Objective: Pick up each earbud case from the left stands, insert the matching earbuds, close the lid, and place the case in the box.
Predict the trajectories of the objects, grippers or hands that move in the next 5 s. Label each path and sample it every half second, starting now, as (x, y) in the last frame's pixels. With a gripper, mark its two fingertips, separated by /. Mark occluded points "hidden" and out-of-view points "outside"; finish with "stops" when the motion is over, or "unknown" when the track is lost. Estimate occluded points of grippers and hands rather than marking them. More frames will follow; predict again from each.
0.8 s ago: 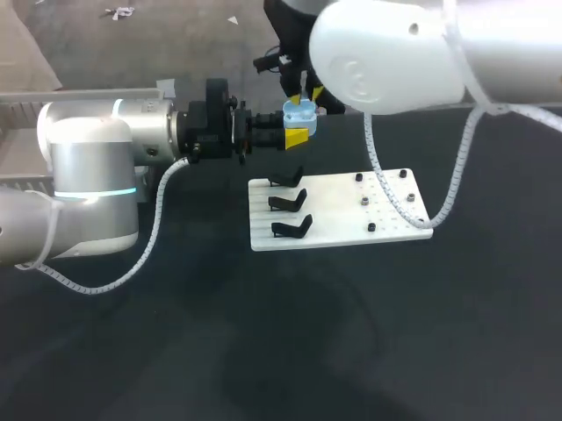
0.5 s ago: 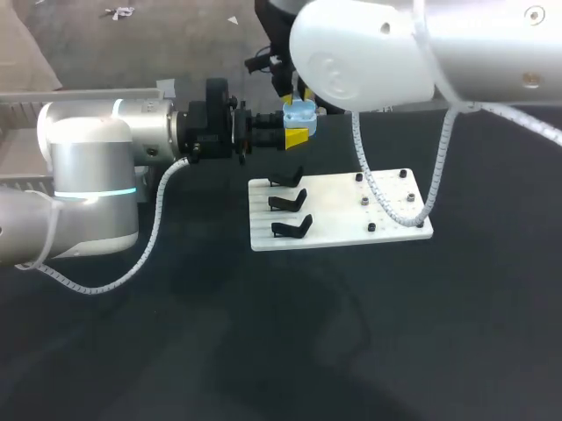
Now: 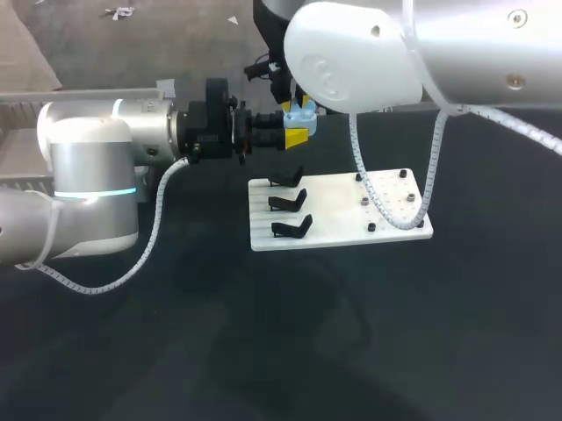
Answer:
light blue earbud: (293, 100) (295, 102) (295, 104) (294, 105) (294, 107) (294, 109) (294, 111) (294, 112) (294, 114) stops
robot's right gripper: (290, 107)/(300, 104) (291, 109)/(301, 105) (289, 110)/(299, 107) (289, 110)/(299, 107) (289, 112)/(299, 109) (290, 114)/(300, 111) (290, 116)/(300, 112) (291, 117)/(300, 113) (290, 117)/(300, 113) (289, 118)/(300, 113) (285, 118)/(303, 111)

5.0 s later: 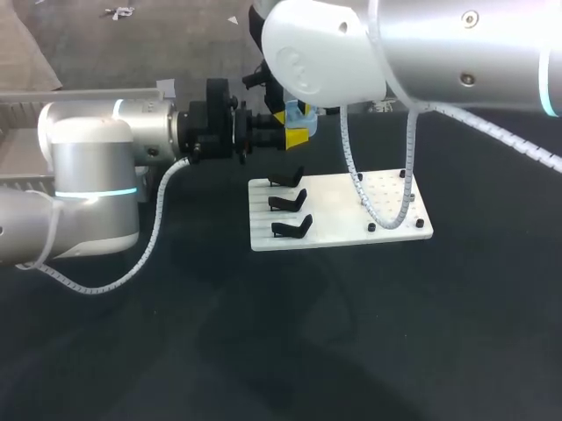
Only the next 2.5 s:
light blue earbud case: (300, 119) (300, 118) (300, 118) (253, 97) (206, 76) (177, 63)
robot's left gripper: (307, 124)/(308, 132) (307, 123)/(307, 132) (306, 123)/(307, 132) (306, 124)/(307, 132) (254, 84)/(256, 93) (147, 77)/(152, 87)
robot's right gripper: (285, 118)/(303, 111) (283, 83)/(304, 76) (306, 95)/(326, 90) (303, 104)/(325, 100) (312, 92)/(363, 87) (309, 122)/(365, 116)

